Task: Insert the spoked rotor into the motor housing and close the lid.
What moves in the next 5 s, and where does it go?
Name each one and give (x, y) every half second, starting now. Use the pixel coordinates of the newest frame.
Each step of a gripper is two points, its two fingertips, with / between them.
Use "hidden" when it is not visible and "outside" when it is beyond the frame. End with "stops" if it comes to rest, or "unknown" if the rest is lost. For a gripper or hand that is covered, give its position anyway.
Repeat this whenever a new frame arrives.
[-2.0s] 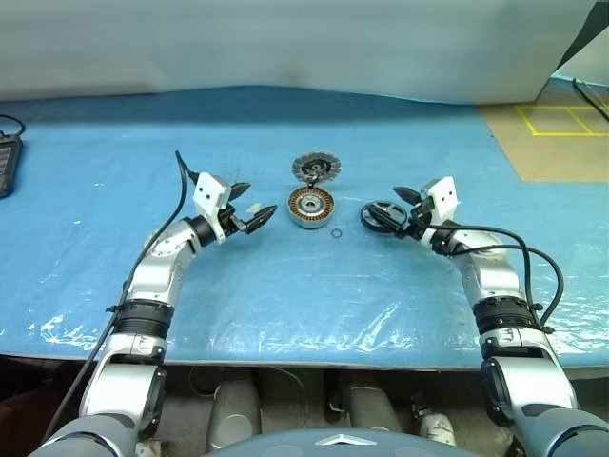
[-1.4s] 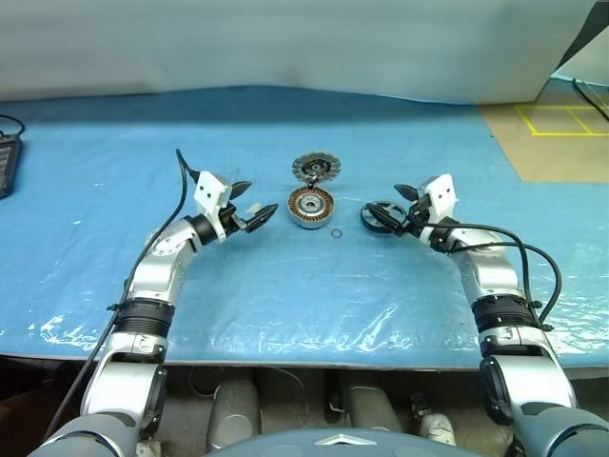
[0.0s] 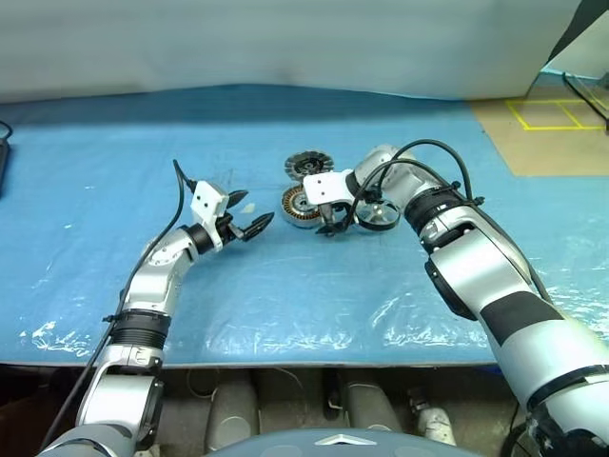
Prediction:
motor housing with copper coils: (304, 207) (304, 206) (304, 209) (297, 224) (291, 239) (286, 244) (280, 254) stops
round metal motor lid: (308, 166) (312, 165) (314, 168) (309, 182) (304, 197) (301, 202) (292, 211) (282, 216) (286, 217) stops
spoked rotor with black rim: (377, 214) (375, 214) (374, 214) hidden hidden hidden (375, 214) (375, 214) hidden (385, 215) (390, 214)
left gripper: (248, 191)/(274, 212) (246, 193)/(272, 213) (242, 194)/(269, 214) (233, 191)/(260, 211) (224, 189)/(252, 208) (224, 190)/(252, 209) (227, 191)/(254, 211) (230, 190)/(257, 211) stops
right gripper: (312, 208)/(315, 232) (311, 210)/(312, 228) (309, 214)/(308, 227) (301, 229)/(299, 244) (294, 244)/(291, 260) (288, 249)/(285, 266) (282, 249)/(278, 275) (285, 230)/(279, 269) (319, 219)/(308, 250) (345, 222)/(329, 239) (343, 228)/(333, 238)

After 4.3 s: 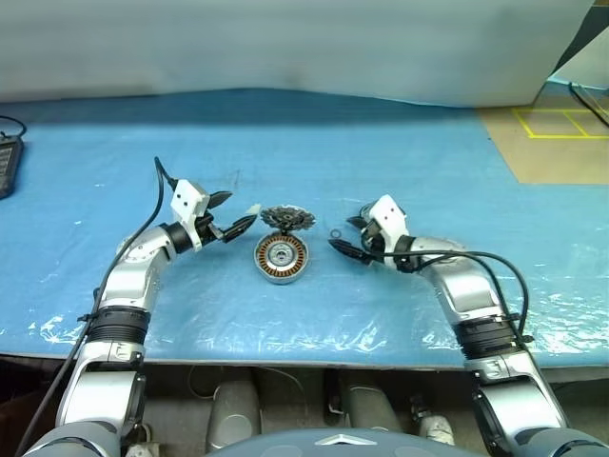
small dark ring washer: (336, 233) (336, 233) (339, 236) (324, 244) (297, 250) (281, 253) stops
right gripper: (346, 220)/(328, 241) (343, 226)/(331, 237) (343, 232)/(335, 239) (327, 239)/(322, 247) (301, 244)/(296, 253) (283, 246)/(279, 257) (281, 240)/(276, 255) (279, 241)/(275, 253) (279, 245)/(276, 254) stops

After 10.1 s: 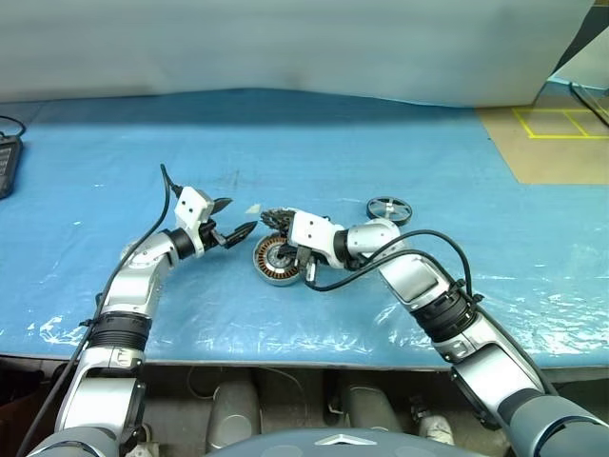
spoked rotor with black rim: (389, 211) (389, 211) (389, 211) (390, 211) (391, 211) (391, 211) (391, 216) (394, 215) (391, 216) (382, 221) (362, 248)
left gripper: (232, 200)/(258, 221) (232, 201)/(257, 222) (232, 201)/(257, 222) (235, 199)/(259, 221) (237, 198)/(261, 220) (236, 202)/(260, 224) (236, 202)/(260, 224) (236, 202)/(260, 224) (236, 202)/(260, 225) (236, 202)/(260, 225) (236, 218)/(256, 245)
right gripper: (280, 248)/(278, 254) (280, 248)/(277, 254) (280, 249)/(277, 255) (338, 221)/(330, 231) (397, 193)/(383, 206) (409, 193)/(395, 207) (400, 208)/(386, 225) (404, 207)/(391, 225) (397, 206)/(384, 222) (384, 215)/(379, 224) (366, 238)/(364, 252)

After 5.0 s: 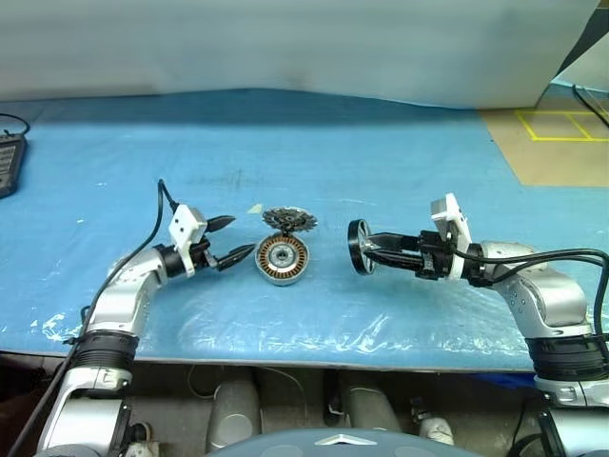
spoked rotor with black rim: (362, 248) (322, 249) (303, 246) (291, 246) (288, 248) (283, 249) (278, 251) stops
left gripper: (236, 218)/(256, 245) (244, 232)/(258, 270) (251, 240)/(264, 279) (250, 240)/(264, 278) (249, 239)/(264, 277) stops
right gripper: (366, 238)/(364, 252) (326, 239)/(324, 256) (306, 235)/(304, 251) (296, 235)/(294, 251) (294, 236)/(292, 252) (292, 234)/(290, 256) (290, 231)/(288, 259) (285, 229)/(283, 261) (281, 232)/(275, 257) (277, 233)/(271, 255) (277, 235)/(273, 250)

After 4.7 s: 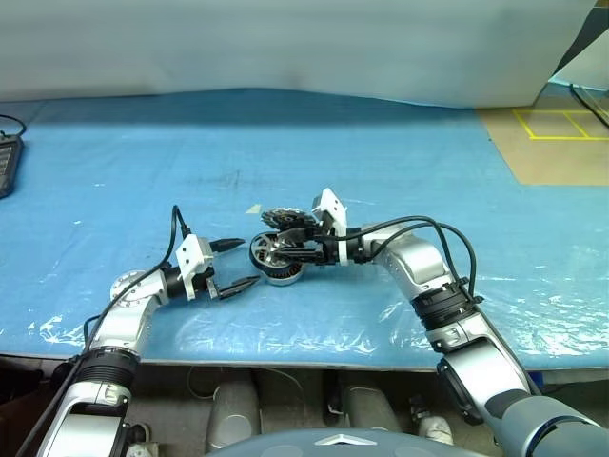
round metal motor lid: (288, 220) (288, 219) (288, 218) (288, 219) (286, 216) (286, 218) (287, 219) (289, 221) (285, 220) (283, 235) (281, 250)
left gripper: (245, 241)/(260, 277) (245, 242)/(259, 278) (245, 243)/(259, 279) (245, 243)/(259, 279) (245, 243)/(259, 279) (242, 242)/(257, 278) (239, 242)/(255, 276) (238, 242)/(255, 276) (233, 237)/(249, 270) stops
right gripper: (276, 235)/(271, 251) (278, 236)/(274, 249) (279, 236)/(277, 246) (282, 236)/(278, 251) (283, 231)/(276, 255) (281, 237)/(277, 251) (280, 244)/(278, 249) (292, 247)/(290, 252) (345, 239)/(344, 243) (313, 241)/(311, 246) (280, 244)/(278, 248)

